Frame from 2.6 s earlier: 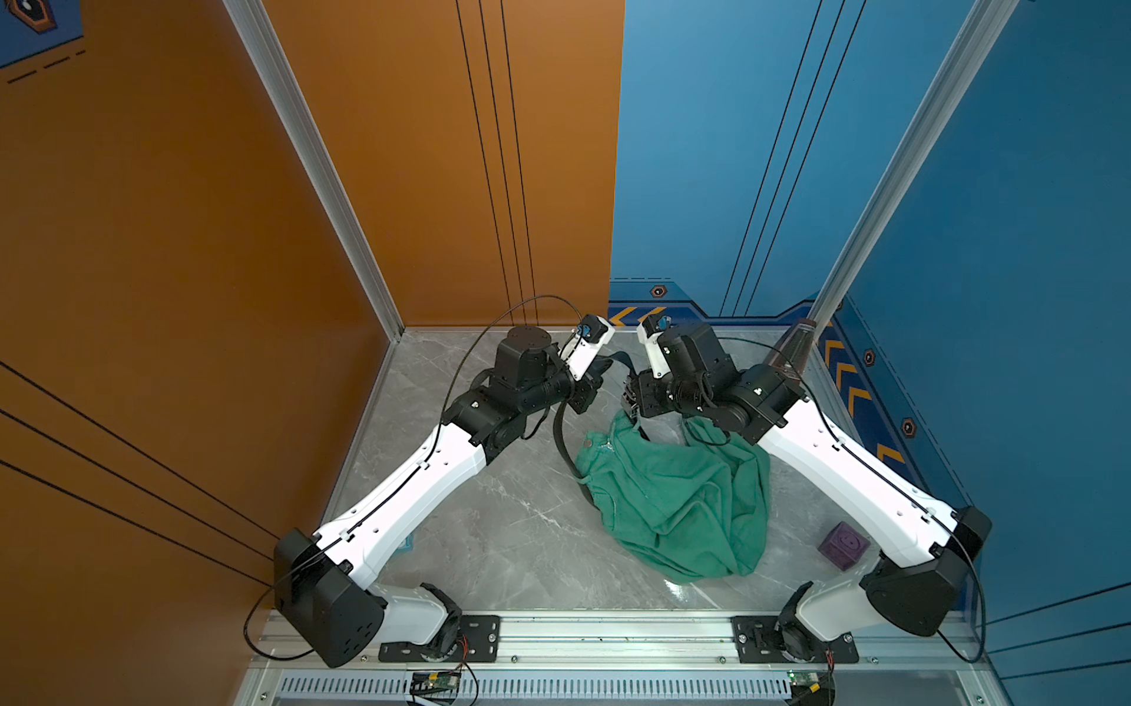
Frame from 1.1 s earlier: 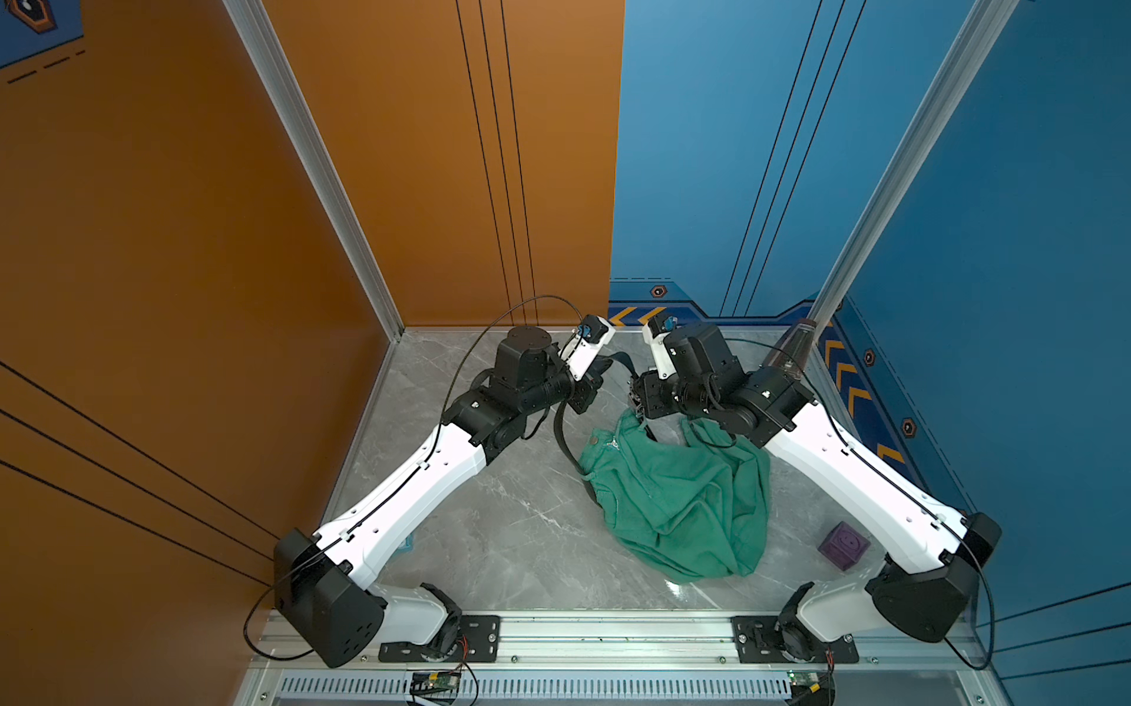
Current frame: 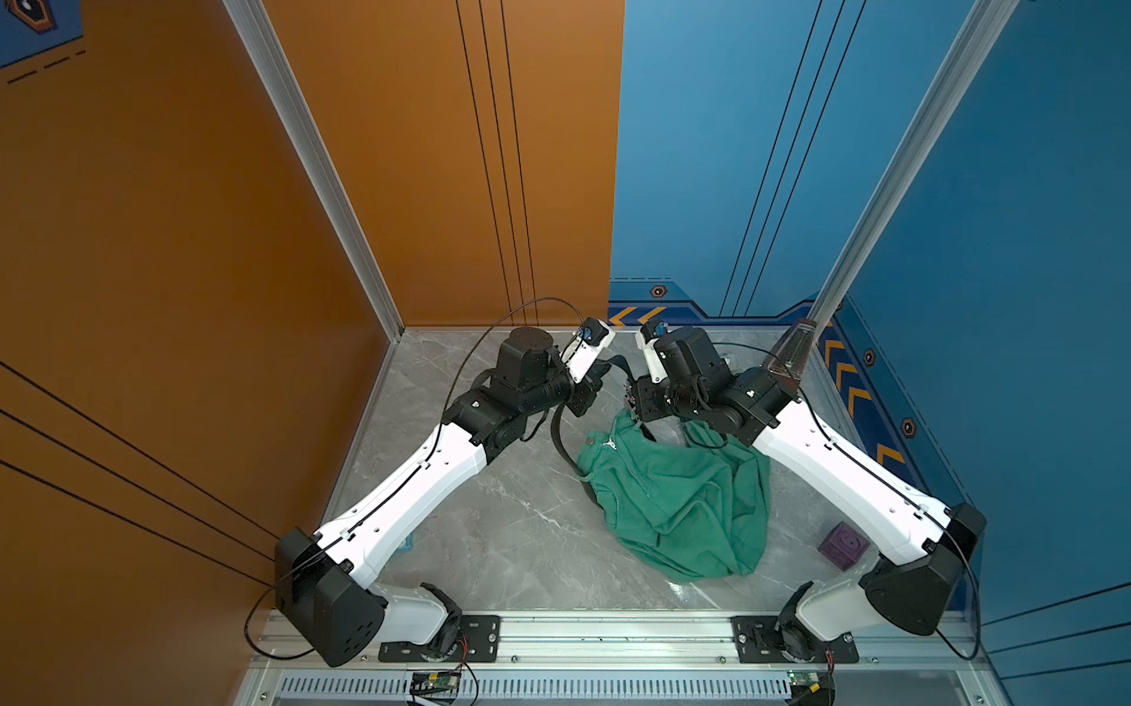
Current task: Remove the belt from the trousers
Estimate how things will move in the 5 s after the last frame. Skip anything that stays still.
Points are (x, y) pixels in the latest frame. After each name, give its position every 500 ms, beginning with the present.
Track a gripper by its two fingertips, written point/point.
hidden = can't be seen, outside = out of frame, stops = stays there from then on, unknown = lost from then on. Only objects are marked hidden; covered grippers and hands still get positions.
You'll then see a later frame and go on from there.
black belt with silver buckle: (592, 427) (588, 429) (585, 413) (584, 392) (584, 389) (581, 390) (581, 374) (581, 395) (592, 393) stops
robot's left gripper: (607, 365)/(609, 367) (601, 370)/(603, 372) (590, 367)/(592, 369) (582, 331)/(584, 333) (596, 327)/(598, 329) (588, 332)/(590, 334) (556, 335)/(570, 348) (583, 353)/(585, 355) (612, 345)/(614, 348) (618, 344)/(620, 347) (621, 344)/(623, 347)
robot's right gripper: (634, 391)/(641, 389) (632, 390)/(637, 390) (625, 391)/(630, 390) (638, 420)/(648, 419) (644, 385)/(676, 377) (621, 375)/(625, 374) (630, 336)/(639, 333) (620, 362)/(629, 359) (631, 351)/(656, 342) (644, 348)/(663, 339) (646, 349)/(654, 345)

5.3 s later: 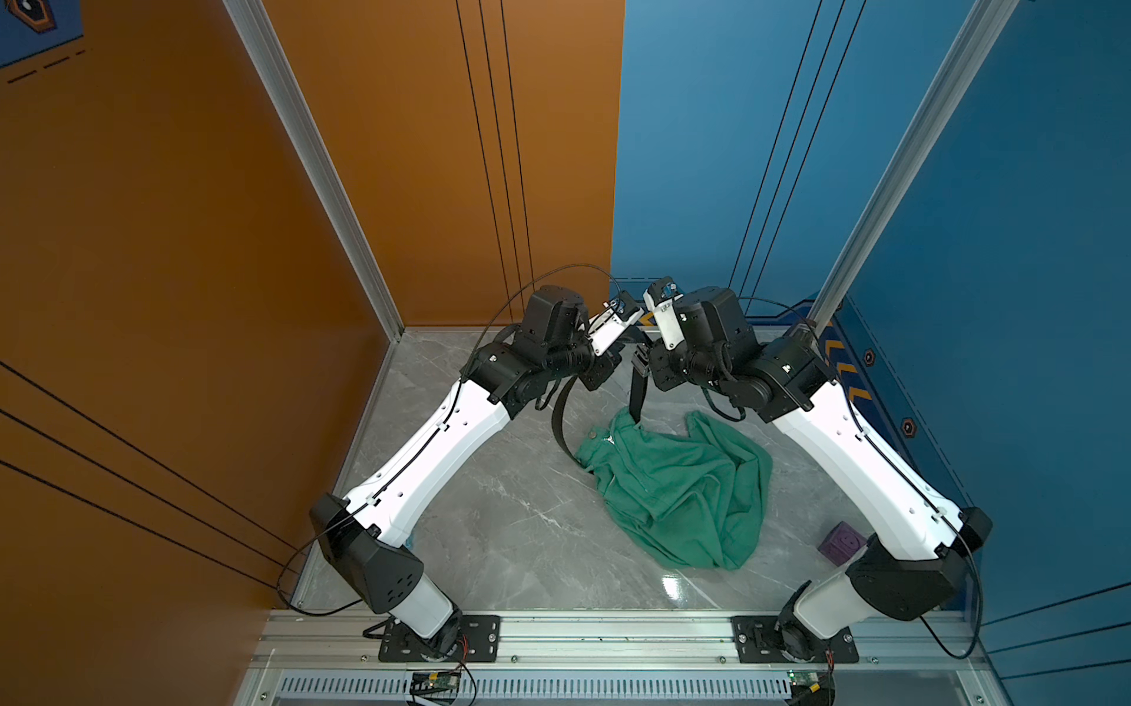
robot's right gripper: (654, 348)/(655, 347) (652, 351)/(662, 346) (648, 352)/(657, 348) (646, 353)/(655, 350) (645, 355)/(652, 351) (644, 356)/(649, 353) stops

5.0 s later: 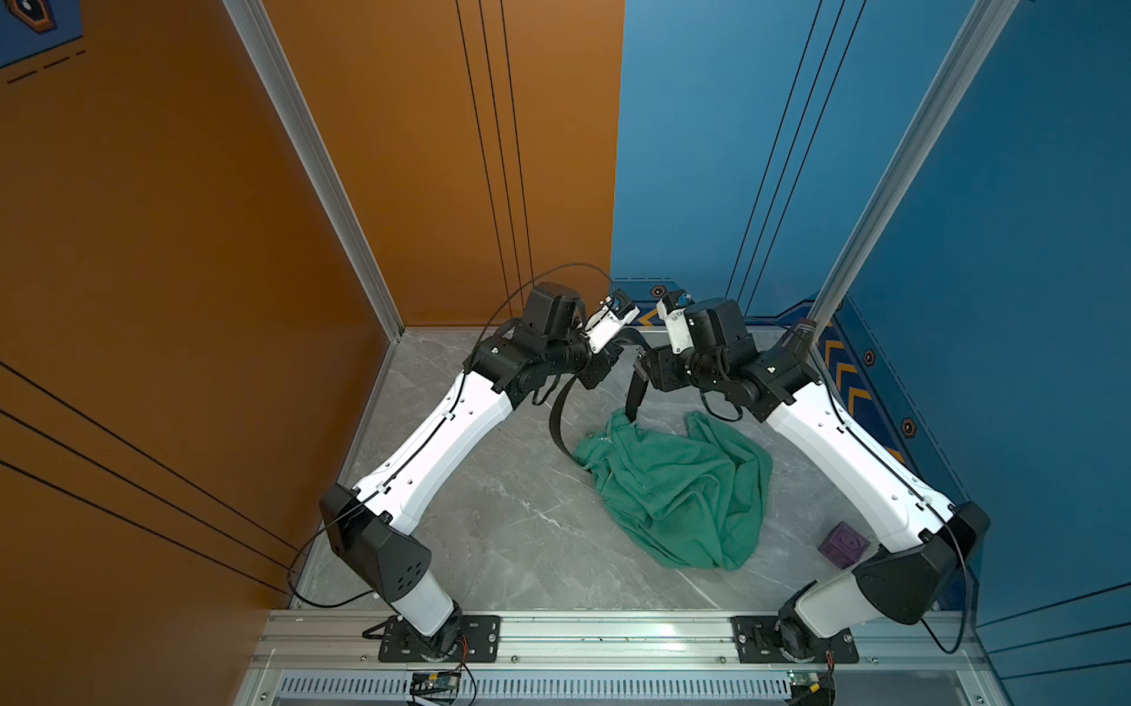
black belt with silver buckle: (597, 394) (596, 394) (596, 394) (596, 394) (590, 381) (584, 371) (616, 378) (621, 378) (619, 375) (634, 367) (624, 356)
green trousers: (680, 487) (680, 487) (680, 487) (680, 487) (678, 488) (677, 490) (683, 485) (683, 483) (677, 474) (677, 473) (669, 464)
robot's left gripper: (618, 348)/(620, 350) (617, 347)/(619, 350) (616, 347)/(618, 349) (616, 345)/(619, 348) (601, 331)/(604, 334) (559, 322)/(566, 325) (599, 336)/(624, 364) (636, 347)/(661, 364) (583, 374)/(604, 373) (561, 383)/(581, 381) (538, 346)/(564, 346)
robot's right gripper: (643, 361)/(669, 355) (645, 347)/(670, 340) (641, 360)/(654, 354) (646, 360)/(651, 358) (653, 370)/(659, 369) (655, 370)/(660, 369) (662, 354)/(668, 353) (668, 343)/(669, 343) (627, 367)/(652, 365) (605, 385)/(623, 382) (606, 355)/(608, 354)

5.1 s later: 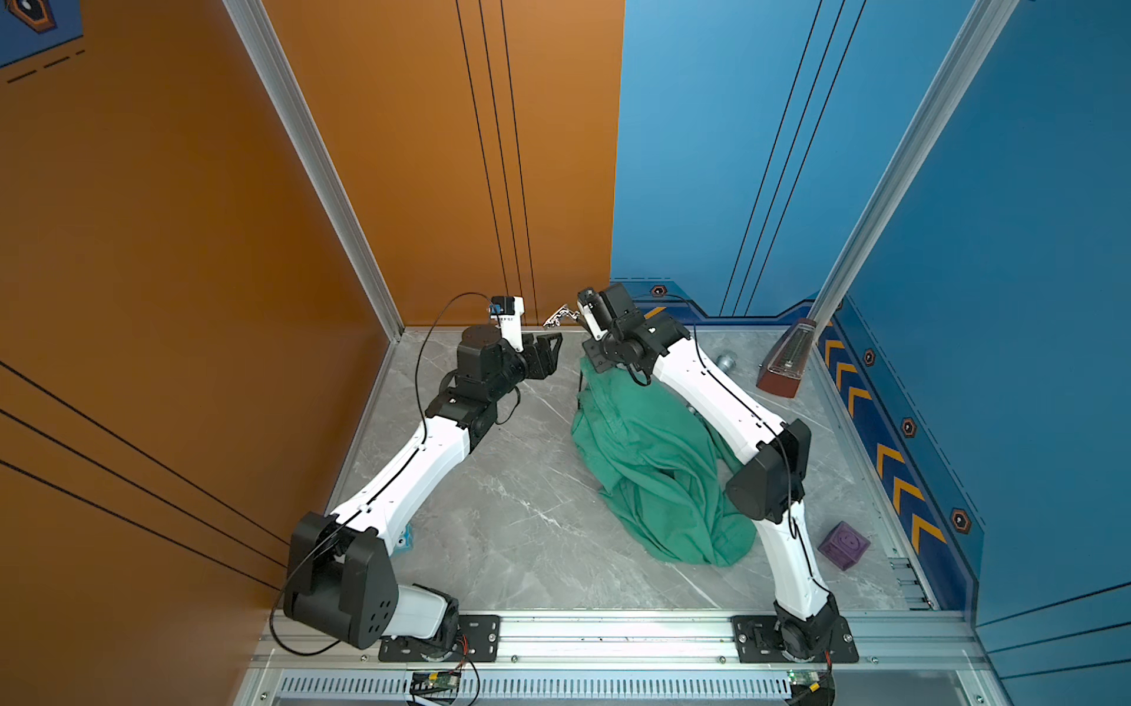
black belt with silver buckle: (622, 355) (617, 364) (618, 369) (611, 371) (602, 364) (587, 343) (586, 337) (581, 357) (583, 381) (570, 393) (525, 291)
green trousers: (668, 462) (665, 462) (669, 467) (670, 468) (666, 471) (669, 469) (679, 465) (686, 456) stops
robot's left gripper: (533, 337)/(560, 337) (547, 343)/(574, 347) (541, 340)/(568, 347) (562, 335)/(576, 339) (570, 327)/(578, 329) (544, 281)/(556, 287) (521, 344)/(534, 351) (510, 355)/(535, 373) (584, 347)/(607, 369) (619, 361)/(622, 363) (481, 253)/(487, 256)
robot's right gripper: (601, 346)/(603, 345) (607, 340)/(609, 339) (608, 362)/(610, 360) (603, 355)/(605, 353) (599, 363)/(624, 346) (609, 380)/(632, 371) (639, 364)/(644, 363) (638, 340)/(643, 338) (637, 344)/(643, 342) (626, 351)/(649, 340) (624, 367)/(648, 361)

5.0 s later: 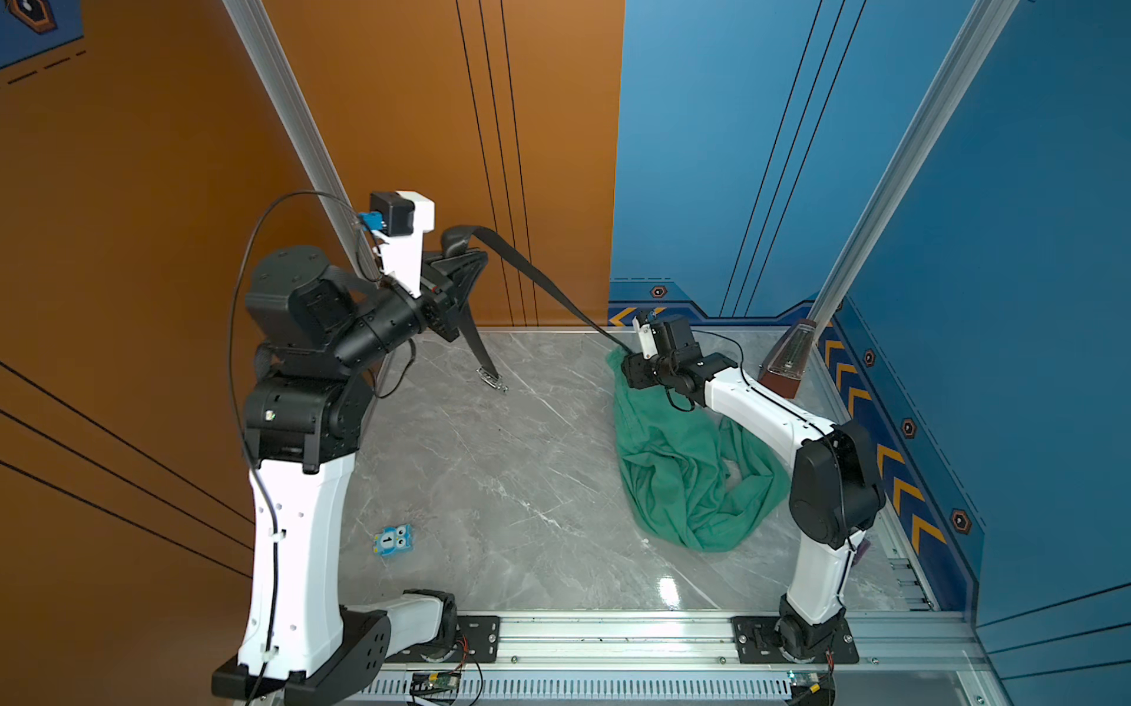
black belt with silver buckle: (525, 291) (514, 312) (594, 326) (529, 386) (520, 403) (522, 405) (504, 398) (514, 412) (520, 429) stops
robot's left gripper: (481, 253)/(486, 256) (472, 290)/(477, 292) (561, 374)/(569, 381) (479, 365)/(516, 388) (555, 354)/(583, 380) (625, 351)/(639, 366) (587, 334)/(590, 338) (569, 344)/(594, 367) (498, 392)/(538, 409) (453, 425)/(495, 428) (450, 426)/(491, 427)
robot's right gripper: (624, 367)/(648, 361) (640, 378)/(645, 377) (654, 341)/(660, 340) (688, 334)/(694, 333) (686, 358)/(692, 357) (671, 359)/(677, 358) (672, 365)/(695, 364) (646, 376)/(688, 370) (749, 424)/(800, 427) (753, 425)/(799, 434) (736, 428)/(780, 433)

